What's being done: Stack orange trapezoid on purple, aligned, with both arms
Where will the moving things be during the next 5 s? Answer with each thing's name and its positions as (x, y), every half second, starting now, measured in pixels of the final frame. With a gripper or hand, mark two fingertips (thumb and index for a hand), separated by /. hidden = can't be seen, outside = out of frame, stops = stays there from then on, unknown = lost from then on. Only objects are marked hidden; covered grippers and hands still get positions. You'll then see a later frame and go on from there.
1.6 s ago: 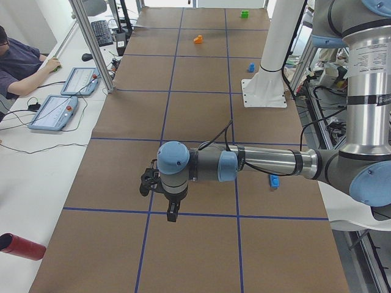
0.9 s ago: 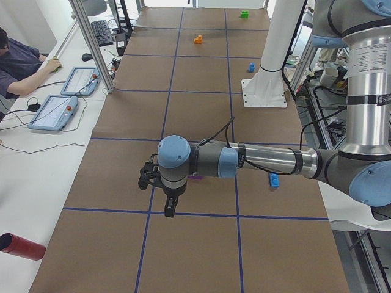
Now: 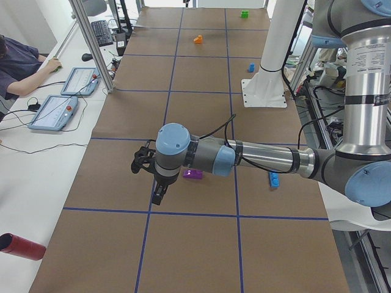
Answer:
purple trapezoid block: (192, 174) (192, 174) (192, 174) (192, 173) (192, 171) (192, 169) (188, 144) (183, 115) (186, 103) (190, 94) (192, 90)
robot's left gripper: (157, 200)/(167, 179) (165, 189)/(173, 171) (184, 183)/(187, 165) (194, 179)/(196, 164) (196, 177)/(197, 170) (196, 175)/(197, 169) (190, 151)/(191, 146) (186, 115)/(187, 110) (191, 95)/(191, 91) (194, 91)/(194, 87) (195, 92)/(195, 88)
robot's right gripper: (187, 11)/(184, 7) (186, 19)/(183, 14) stops

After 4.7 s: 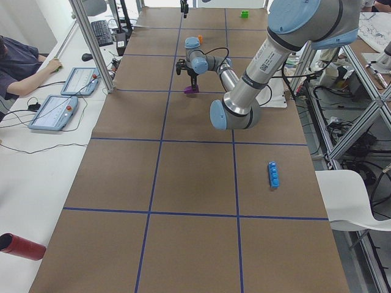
orange trapezoid block: (198, 40) (198, 40) (198, 40) (198, 40) (198, 40) (198, 40) (198, 40) (198, 40) (198, 40) (191, 43) (187, 49)
robot's left gripper: (194, 91)/(195, 88) (195, 92)/(196, 88) (196, 92)/(197, 86) (191, 93)/(193, 83) (182, 112)/(188, 100) (172, 138)/(181, 125) stops
robot's right gripper: (186, 20)/(183, 15) (186, 20)/(183, 15) (186, 20)/(183, 15) (187, 21)/(185, 16) (190, 25)/(189, 20) (194, 33)/(194, 28) (197, 40)/(197, 35) (199, 43)/(198, 39) (199, 43)/(198, 41) (193, 45)/(193, 43) (187, 51)/(187, 49)

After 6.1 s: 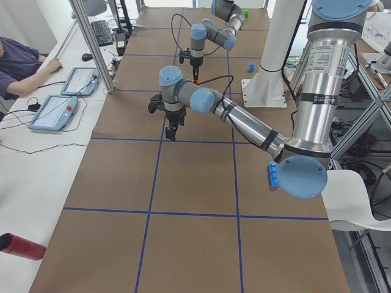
robot's left gripper: (173, 140)/(182, 126) (173, 140)/(182, 126) (173, 139)/(182, 125) (173, 139)/(182, 125) (173, 139)/(182, 125) (173, 139)/(182, 125) (173, 139)/(182, 125) (173, 139)/(182, 125) (173, 140)/(182, 126) (170, 152)/(179, 137) (177, 182)/(186, 165)
robot's right gripper: (196, 84)/(196, 81) (195, 85)/(195, 82) (195, 86)/(195, 82) (196, 86)/(195, 83) (197, 87)/(196, 84) (195, 90)/(195, 86) (196, 91)/(196, 88) (194, 91)/(194, 83) (186, 74)/(186, 66) (179, 48)/(178, 40) (180, 29)/(178, 22)

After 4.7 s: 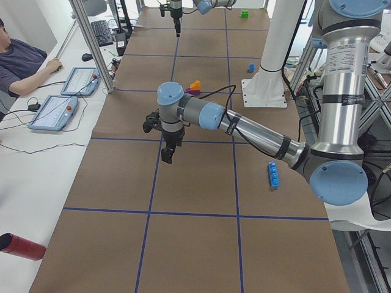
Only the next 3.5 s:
hand on the left: (59, 60)/(62, 65) (58, 60)/(62, 65) (58, 60)/(62, 65) (58, 60)/(62, 65) (57, 59)/(61, 64) (53, 58)/(57, 63) (50, 57)/(53, 61) (48, 56)/(51, 60)
robot's left gripper: (170, 163)/(179, 147) (177, 196)/(185, 177) (176, 207)/(183, 186) stops
robot's right gripper: (179, 38)/(177, 31) (182, 21)/(180, 15) (190, 11)/(187, 5) (196, 7)/(195, 2) stops

